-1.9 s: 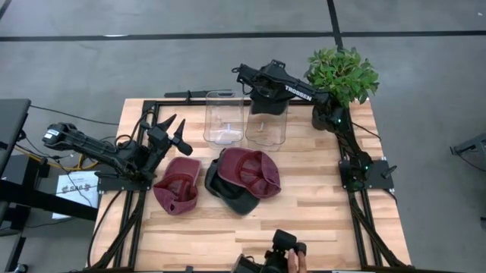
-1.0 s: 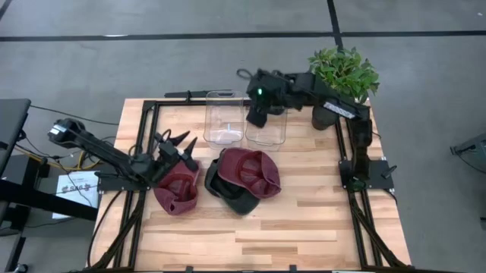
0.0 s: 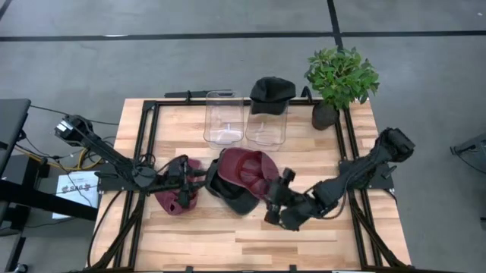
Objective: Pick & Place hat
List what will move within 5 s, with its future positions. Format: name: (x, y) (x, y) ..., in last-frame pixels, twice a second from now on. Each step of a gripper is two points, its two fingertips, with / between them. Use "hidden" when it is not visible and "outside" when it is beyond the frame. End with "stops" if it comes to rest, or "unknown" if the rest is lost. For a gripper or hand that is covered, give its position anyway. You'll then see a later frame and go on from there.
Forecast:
black baseball cap: (231, 186) (231, 186) (231, 186) (230, 186) (225, 187) (225, 185) (227, 184) (220, 185) (217, 178) (221, 165) (228, 161)
maroon baseball cap: (250, 172) (250, 172) (250, 172) (248, 172) (240, 170) (238, 168) (244, 171) (238, 175) (236, 174) (240, 170) (244, 171)
robot's left gripper: (209, 174)/(209, 181) (209, 182)/(208, 189) (208, 194)/(206, 201) stops
robot's right gripper: (257, 193)/(262, 181) (238, 219)/(240, 206) (239, 221)/(240, 209) (238, 216)/(239, 204) (238, 208)/(238, 207) (245, 204)/(245, 204) (250, 208)/(250, 207) (243, 198)/(243, 198) (239, 197)/(239, 197) (245, 188)/(245, 188) (255, 194)/(256, 193)

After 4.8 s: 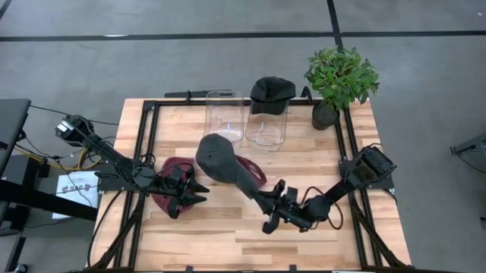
black baseball cap: (225, 163) (233, 157) (241, 152) (248, 127) (248, 126) (252, 177) (239, 170) (239, 180) (246, 177) (248, 178) (246, 182)
robot's left gripper: (209, 192)/(206, 199) (209, 192)/(206, 199) (209, 192)/(206, 199) (209, 192)/(206, 199) (209, 192)/(206, 199) (209, 187)/(207, 195) (208, 185)/(206, 193) (200, 158)/(201, 167) (219, 150)/(224, 157) (230, 134)/(237, 142) (231, 136)/(238, 145)
robot's right gripper: (252, 192)/(252, 191) (260, 192)/(260, 192) (259, 190)/(259, 190) (254, 162)/(254, 162) (280, 170)/(280, 170) (298, 191)/(298, 191) (278, 189)/(278, 189) (281, 200)/(281, 200) (286, 198)/(286, 198) (285, 203)/(285, 202) (284, 204)/(284, 204)

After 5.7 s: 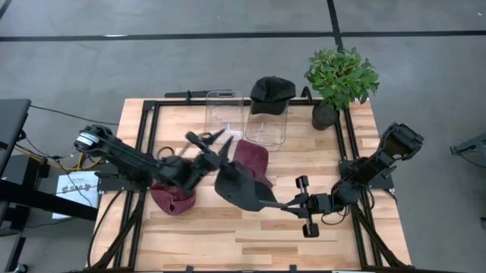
black baseball cap: (243, 188) (244, 189) (244, 190) (242, 192) (247, 203) (253, 213) (258, 221) (258, 228) (242, 239) (220, 250) (211, 249)
robot's left gripper: (226, 129)/(232, 136) (243, 157)/(249, 166) (240, 168)/(244, 177) (212, 136)/(219, 144) (213, 136)/(219, 142) (210, 133)/(217, 140) (225, 156)/(231, 166) (193, 145)/(196, 156) (208, 185)/(204, 196) (204, 194)/(198, 205) (206, 199)/(200, 210)
robot's right gripper: (281, 209)/(281, 208) (277, 199)/(277, 199) (280, 202)/(280, 202) (281, 205)/(281, 205) (283, 209)/(283, 209) (302, 227)/(301, 227) (298, 224)/(298, 224) (306, 226)/(306, 226) (280, 225)/(279, 225) (262, 240)/(262, 240) (255, 241)/(255, 241)

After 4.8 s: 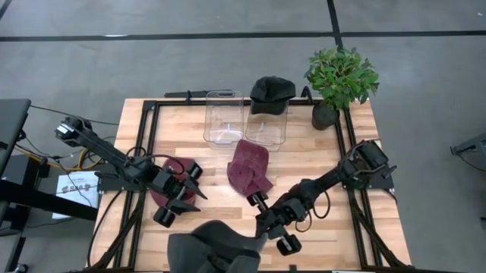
black baseball cap: (215, 254) (204, 241) (193, 229) (221, 170) (256, 150) (264, 156) (264, 170) (260, 174) (252, 171) stops
robot's left gripper: (206, 199)/(200, 209) (205, 198)/(199, 209) (206, 199)/(200, 209) (211, 191)/(207, 200) (210, 173)/(209, 181) (216, 145)/(217, 150) (225, 140)/(225, 142) (226, 148)/(226, 150) (226, 159)/(226, 161) (225, 167)/(225, 170) (225, 169)/(225, 171)
robot's right gripper: (259, 241)/(259, 241) (253, 238)/(253, 237) (239, 218)/(239, 218) (258, 188)/(258, 188) (277, 181)/(277, 181) (283, 183)/(283, 183) (288, 197)/(288, 197) (286, 199)/(286, 199) (277, 194)/(277, 194) (274, 190)/(274, 189) (279, 188)/(279, 188)

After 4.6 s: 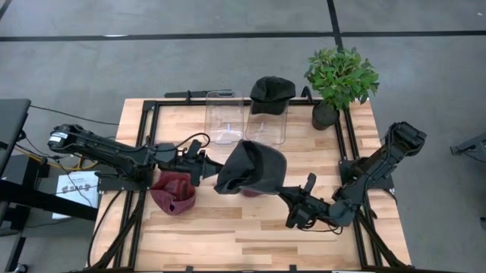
black baseball cap: (251, 168) (256, 168) (256, 169) (255, 170) (254, 171) (251, 166) (252, 167) (242, 175) (230, 196) (222, 210) (220, 213)
robot's left gripper: (225, 168)/(225, 170) (225, 169)/(225, 171) (225, 170)/(224, 175) (225, 173)/(223, 177) (224, 172)/(224, 177) (224, 173)/(224, 175) (225, 170)/(225, 170) (225, 171)/(225, 171) (220, 187)/(220, 188) (211, 208)/(211, 209) (211, 208)/(211, 209)
robot's right gripper: (274, 188)/(274, 188) (279, 190)/(279, 190) (279, 190)/(279, 190) (277, 190)/(277, 190) (279, 193)/(279, 193) (273, 189)/(273, 189) (274, 194)/(275, 192) (270, 203)/(271, 194) (276, 213)/(277, 202) (256, 201)/(257, 191) (242, 190)/(240, 181)

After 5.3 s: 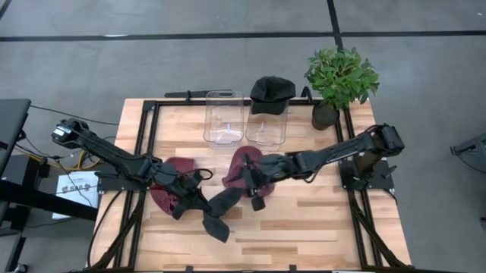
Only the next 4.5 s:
black baseball cap: (220, 213) (220, 214) (220, 214) (219, 215) (219, 215) (221, 216) (229, 215) (236, 201) (241, 190) (236, 192)
robot's left gripper: (211, 209)/(211, 209) (211, 209)/(211, 209) (211, 209)/(211, 209) (211, 209)/(211, 209) (212, 207)/(212, 208) (212, 207)/(211, 211) (213, 205)/(211, 211) (215, 177)/(214, 183) (217, 174)/(216, 179) (223, 178)/(222, 184)
robot's right gripper: (229, 192)/(227, 184) (220, 197)/(217, 189) (221, 202)/(217, 194) (224, 208)/(220, 201) (221, 204)/(221, 204) (224, 205)/(224, 205) (231, 202)/(231, 202) (249, 173)/(249, 173) (240, 174)/(240, 174) (236, 178)/(236, 178)

